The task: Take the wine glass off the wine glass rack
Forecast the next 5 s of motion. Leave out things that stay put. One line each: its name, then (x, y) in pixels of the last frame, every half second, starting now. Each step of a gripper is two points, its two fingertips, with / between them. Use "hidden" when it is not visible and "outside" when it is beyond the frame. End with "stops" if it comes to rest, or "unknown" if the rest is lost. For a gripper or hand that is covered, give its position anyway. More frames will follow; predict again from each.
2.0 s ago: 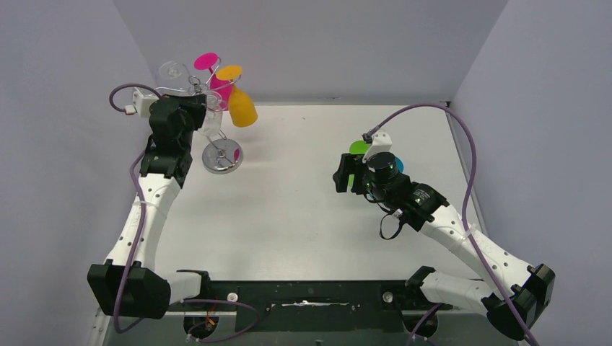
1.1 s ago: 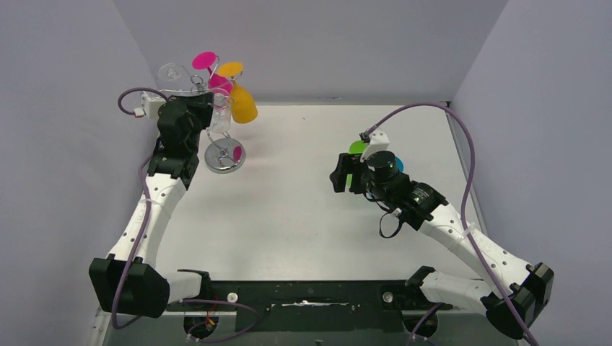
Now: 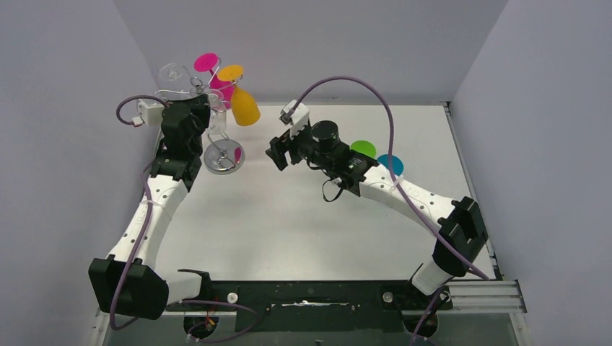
clear wine glass: (216, 114) (225, 110) (229, 109) (233, 110) (236, 109) stops
chrome wire glass rack: (210, 120) (212, 120) (215, 119) (216, 119) (217, 119) (220, 117) stops
pink wine glass: (217, 81) (218, 80) (214, 80) (215, 80) (217, 81) (226, 80) (239, 79) (232, 79) stops
orange wine glass: (242, 98) (244, 96) (243, 92) (245, 91) (245, 92) (250, 94) (263, 96) (255, 95) stops
clear wine glass: (185, 93) (186, 94) (186, 97) (187, 98) (189, 97) (198, 93) (210, 88) (204, 90) stops
robot's left gripper: (203, 96)/(203, 96) (214, 90)/(214, 90) (219, 89)/(219, 89) (225, 91)/(225, 91) (233, 92)/(233, 92) (239, 96)/(240, 96) (243, 98)/(243, 98) (236, 96)/(236, 95) (237, 94)/(237, 94) (236, 96)/(237, 94) (232, 105)/(234, 104)
robot's right gripper: (267, 150)/(284, 134) (275, 169)/(287, 149) (283, 168)/(297, 148) (285, 153)/(301, 138) (271, 109)/(288, 104) (254, 110)/(264, 110) (248, 98)/(256, 98) (242, 100)/(246, 100) (239, 100)/(241, 100) (242, 98)/(243, 98) (242, 95)/(243, 95)

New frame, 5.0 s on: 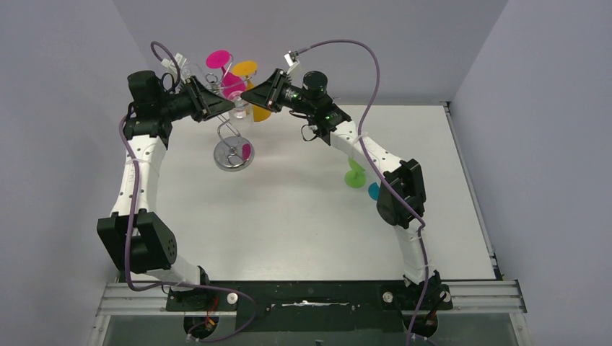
robot's left gripper: (232, 105)/(234, 104) (237, 104)/(238, 102) (236, 102)/(237, 101) (238, 102)/(238, 102) (237, 100)/(237, 100) (230, 94)/(230, 94) (224, 99)/(224, 99) (224, 93)/(224, 93) (230, 91)/(230, 91) (229, 90)/(229, 90) (234, 89)/(234, 89)
robot's right gripper: (242, 95)/(243, 95) (242, 95)/(242, 96) (241, 95)/(242, 95) (244, 97)/(244, 97) (243, 98)/(244, 99) (264, 109)/(270, 110) (278, 111)/(286, 111) (283, 117)/(291, 118) (286, 121)/(294, 121) (287, 125)/(296, 125) (290, 126)/(298, 125)

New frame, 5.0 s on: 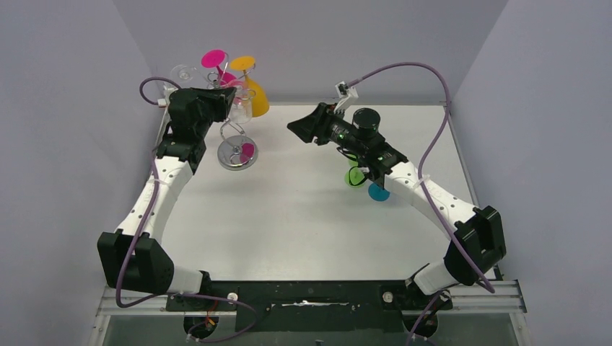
clear wine glass: (240, 104) (248, 101) (251, 100) (253, 99) (255, 98) (255, 98) (253, 98) stops
pink wine glass: (226, 77) (223, 78) (222, 79) (223, 79) (226, 77) (228, 75) (227, 75) (228, 74) (230, 74) (232, 73) (238, 73)
clear wine glass: (198, 94) (200, 96) (200, 98) (201, 99) (205, 96) (206, 94) (205, 94) (205, 93) (205, 92) (207, 91) (210, 89)
robot's left gripper: (233, 89)/(233, 89) (244, 84)/(244, 84) (245, 87)/(245, 87) (243, 87)/(243, 87) (245, 85)/(245, 85) (250, 85)/(250, 85) (243, 83)/(243, 83) stops
robot's right gripper: (289, 125)/(297, 124) (282, 127)/(291, 124) (283, 131)/(291, 124) (281, 136)/(288, 127) (284, 137)/(290, 128) (287, 135)/(293, 127) (283, 122)/(287, 109) (278, 108)/(281, 95) (266, 95)/(267, 87) (262, 94)/(262, 89) (280, 119)/(286, 103)

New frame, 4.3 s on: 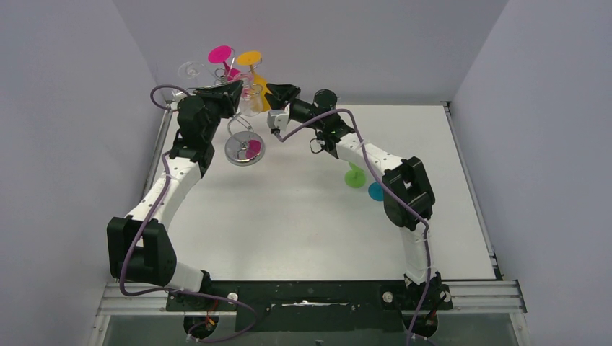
clear wine glass: (250, 98) (250, 99) (251, 99) (252, 100) (253, 102) (255, 103) (257, 106) (259, 106) (259, 107) (263, 103) (269, 96)
chrome wire glass rack: (232, 111) (234, 110) (236, 109) (238, 109) (242, 108) (247, 107) (250, 106) (252, 106) (252, 106) (251, 106) (247, 106)
pink wine glass: (230, 74) (236, 73) (241, 73) (247, 72) (253, 73) (259, 72) (266, 73) (270, 74) (271, 74) (266, 72) (258, 69)
orange wine glass: (259, 84) (262, 86) (266, 87) (269, 88) (273, 91) (277, 91) (283, 93) (284, 95) (286, 95) (286, 92) (287, 84)
clear wine glass: (206, 92) (209, 90) (212, 87) (217, 85) (223, 82) (228, 80) (235, 78) (238, 77) (239, 76) (236, 76) (231, 76)
robot's left gripper: (241, 82)/(241, 82) (243, 82)/(243, 82) (244, 84)/(244, 84) (245, 84)/(245, 84) (246, 85)/(246, 85) (249, 84)/(249, 84) (253, 87)/(253, 87) (254, 87)/(254, 87) (255, 88)/(255, 88) (254, 89)/(254, 88) (246, 88)/(246, 83)
robot's right gripper: (264, 93)/(265, 86) (266, 102)/(267, 93) (295, 105)/(311, 87) (275, 83)/(278, 87) (264, 80)/(265, 85) (267, 92)/(269, 96) (266, 100)/(268, 103) (273, 85)/(276, 89) (260, 87)/(262, 90) (260, 86)/(260, 87) (268, 76)/(268, 77)

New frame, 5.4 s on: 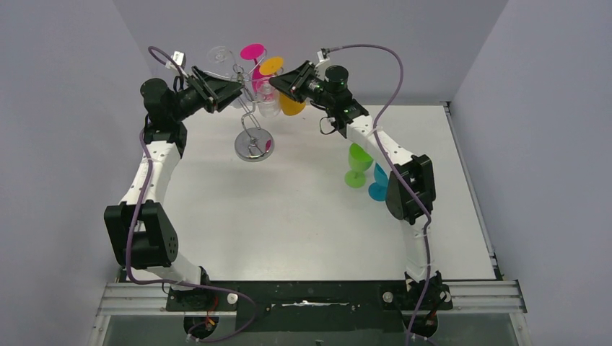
clear wine glass: (269, 99) (278, 104) (282, 115) (289, 137) (290, 162) (292, 173) (292, 174) (291, 175) (294, 186) (296, 199) (295, 205)
robot's left gripper: (241, 90)/(241, 84) (241, 91)/(242, 86) (240, 91)/(241, 86) (235, 132)/(241, 128) (257, 182)/(266, 178) (280, 187)/(282, 183) (287, 185)/(288, 181) (290, 181)/(290, 180) (294, 191)/(295, 191) (291, 225)/(291, 225) (287, 229)/(287, 229)
robot's right gripper: (270, 80)/(270, 81) (277, 87)/(278, 87) (282, 102)/(283, 103) (289, 123)/(290, 124) (288, 152)/(288, 152) (293, 166)/(293, 166) (292, 166)/(292, 166) (289, 170)/(289, 170) (295, 167)/(299, 166) (329, 154)/(335, 155) (300, 185)/(304, 182)

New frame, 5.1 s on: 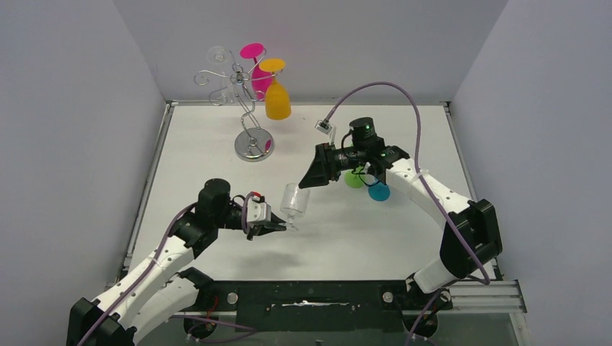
clear wine glass: (295, 205) (295, 206) (296, 208) (325, 208) (354, 208) (380, 210) (395, 210) stops
robot's left gripper: (287, 227)/(287, 227) (286, 228)/(286, 228) (284, 219)/(284, 230) (274, 193)/(283, 216) (254, 176)/(272, 193) (253, 176)/(274, 189) (252, 176)/(273, 190) (236, 174)/(261, 181) (223, 142)/(248, 141) (246, 93)/(267, 92) (255, 74)/(273, 70)
robot's right gripper: (299, 187)/(304, 184) (298, 200)/(298, 199) (296, 202)/(296, 202) (314, 192)/(315, 192) (354, 193)/(355, 193) (382, 205)/(383, 205) (385, 204)/(388, 205) (389, 195)/(395, 197) (385, 177)/(396, 181) (375, 167)/(387, 171) (374, 164)/(392, 172)

